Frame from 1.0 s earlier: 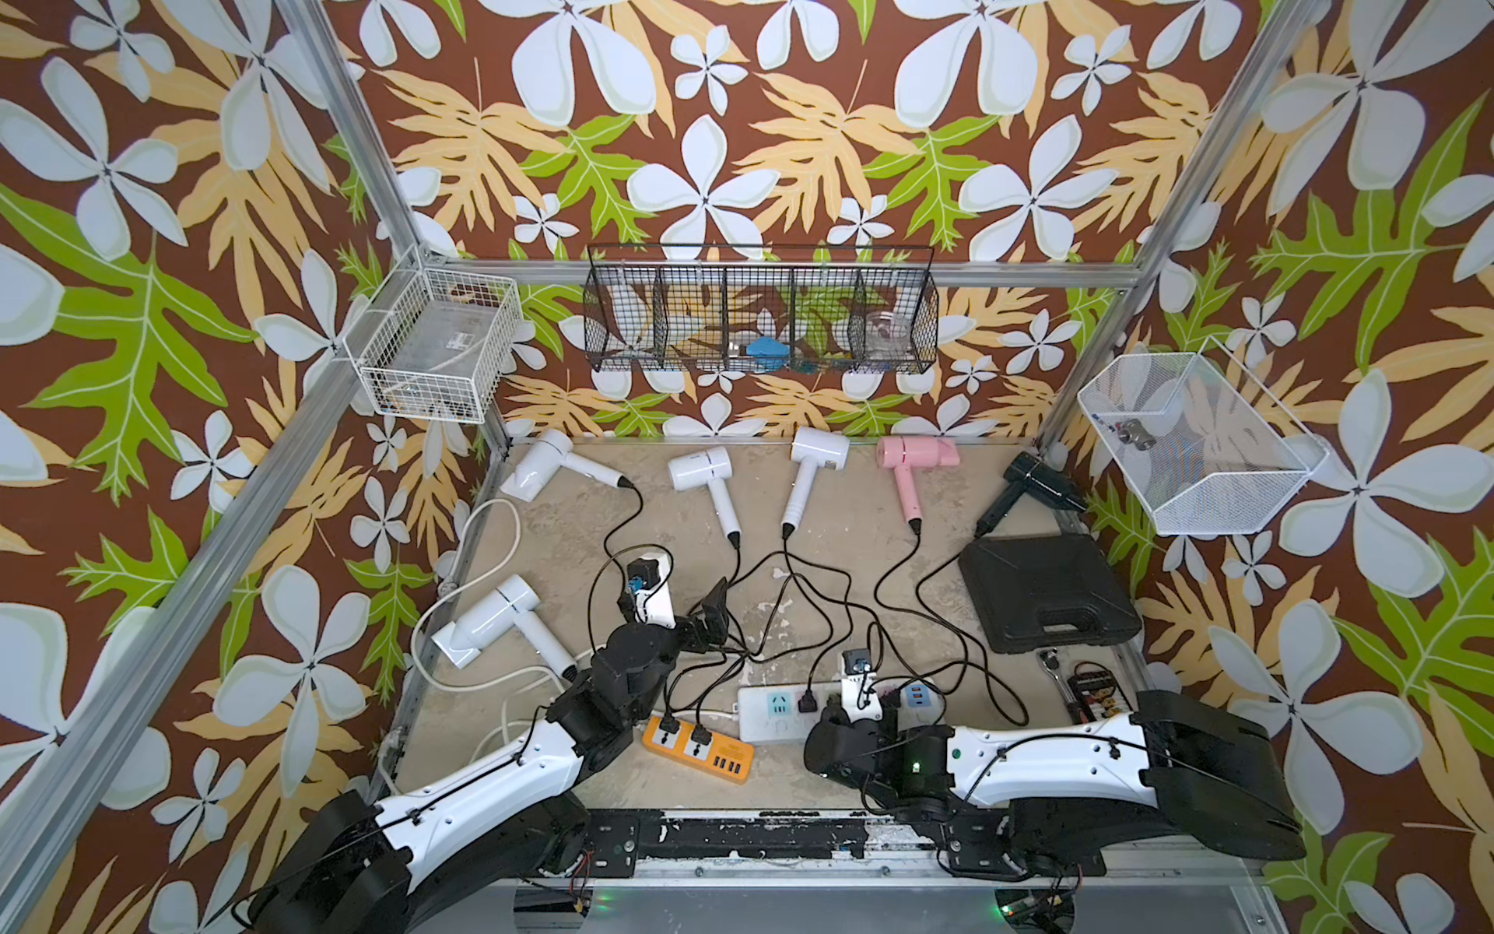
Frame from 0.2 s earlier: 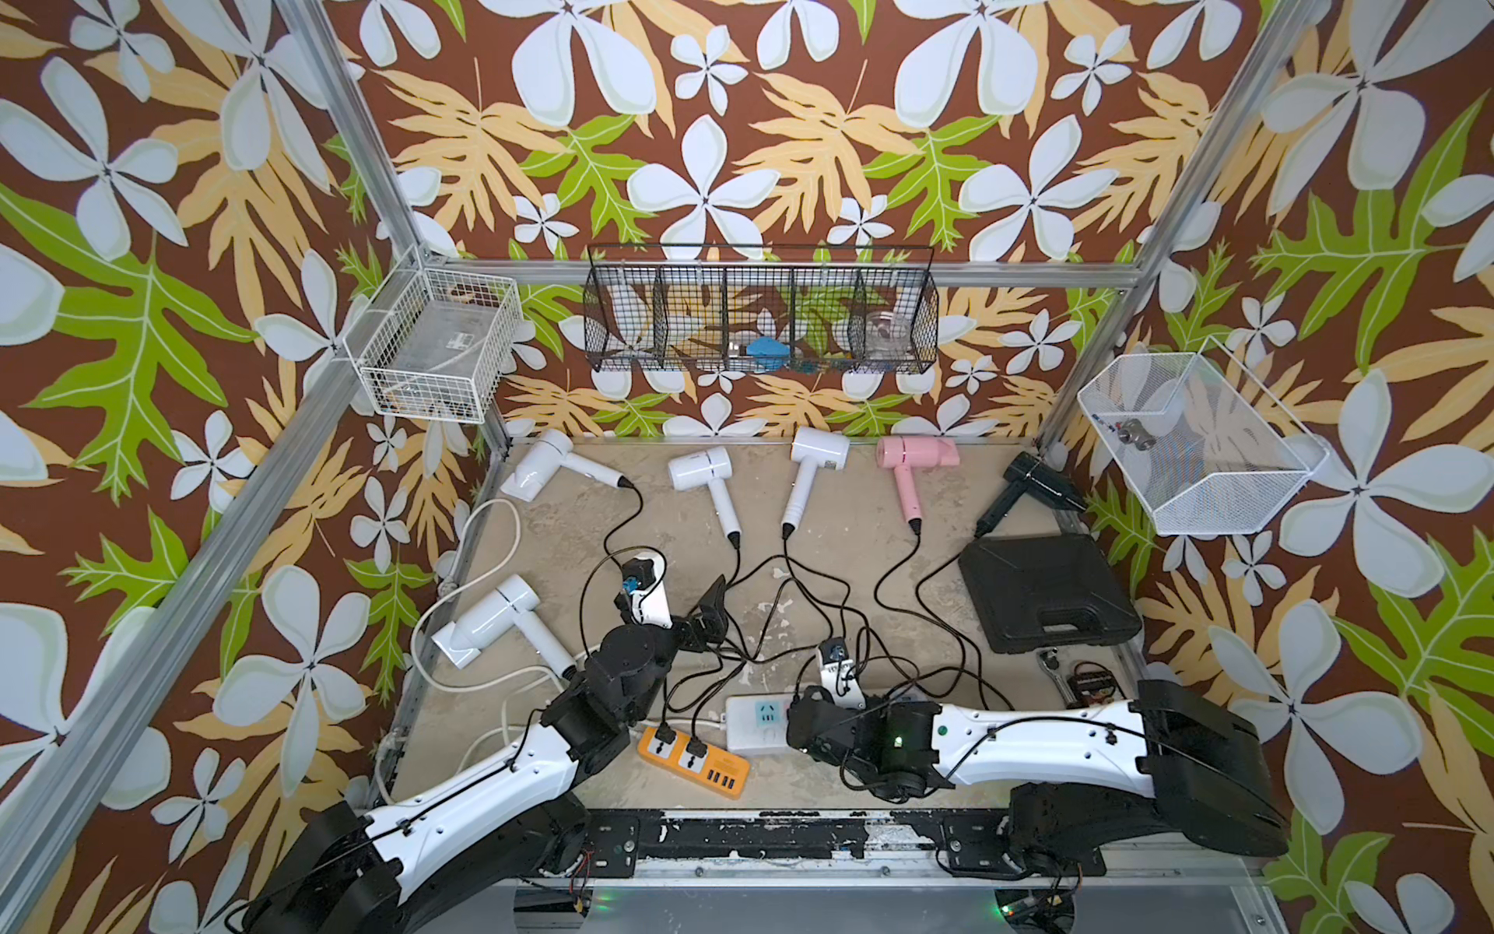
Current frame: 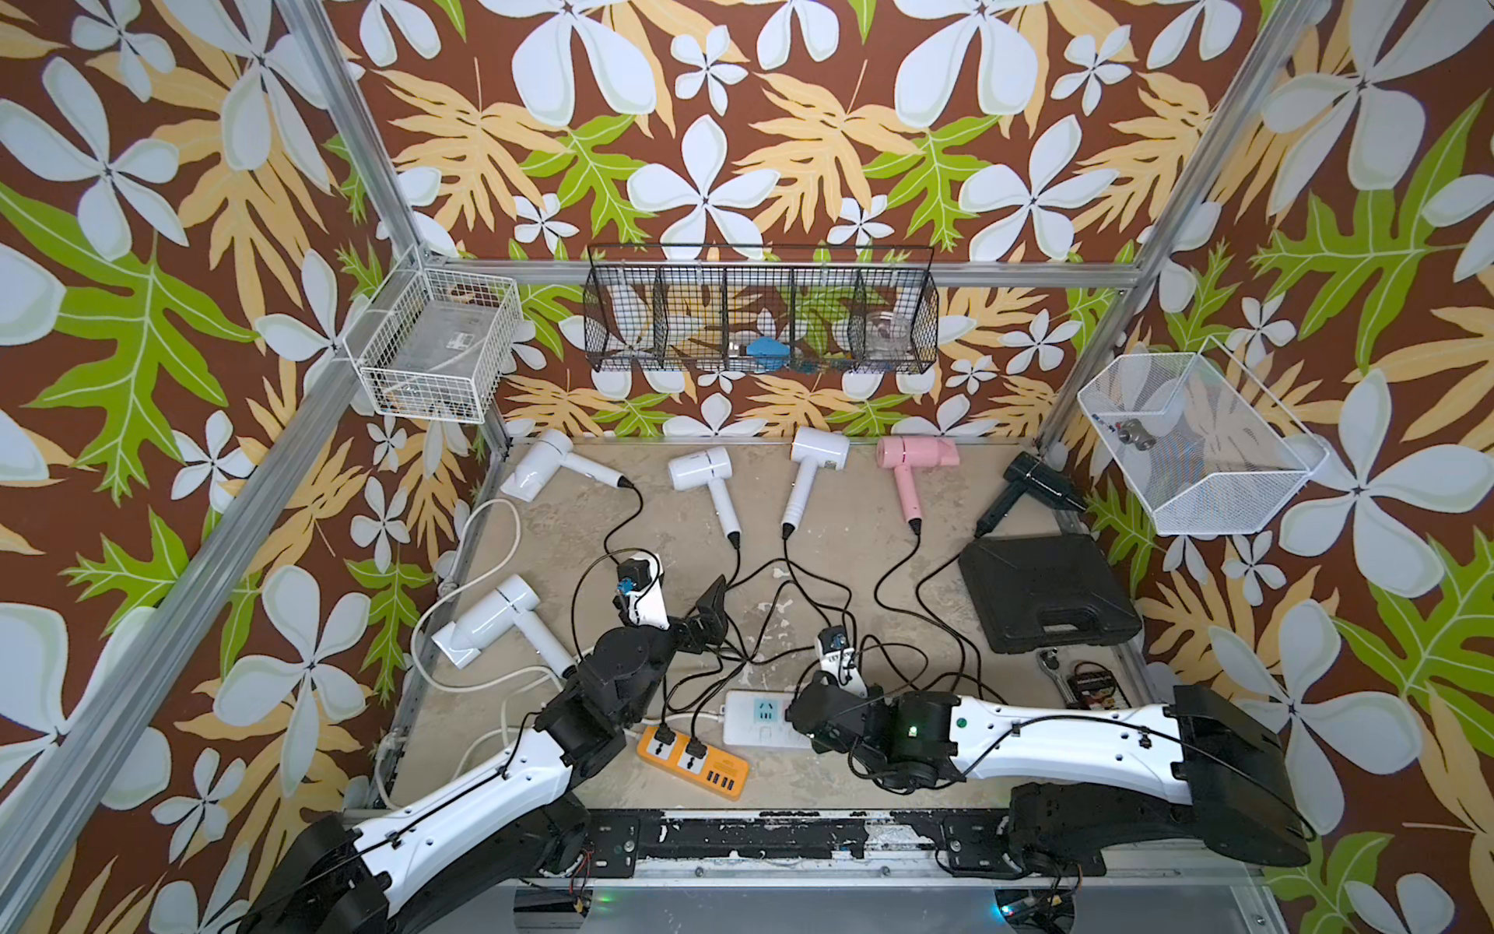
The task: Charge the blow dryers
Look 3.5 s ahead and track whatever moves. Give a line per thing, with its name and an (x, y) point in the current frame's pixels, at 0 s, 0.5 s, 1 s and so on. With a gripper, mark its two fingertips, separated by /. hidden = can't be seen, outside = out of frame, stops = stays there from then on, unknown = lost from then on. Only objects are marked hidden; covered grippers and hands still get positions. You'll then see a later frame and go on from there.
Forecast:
robot's left gripper: (664, 572)/(722, 578) (668, 568)/(724, 579) (666, 570)/(719, 586) (646, 569)/(707, 576) (593, 569)/(654, 560) (548, 580)/(607, 562) stops
robot's right gripper: (814, 697)/(829, 694) (810, 694)/(841, 680) (841, 658)/(895, 628) (901, 572)/(963, 563) (989, 570)/(1048, 582) (987, 583)/(1047, 597) (973, 580)/(1034, 592) (956, 561)/(1016, 565)

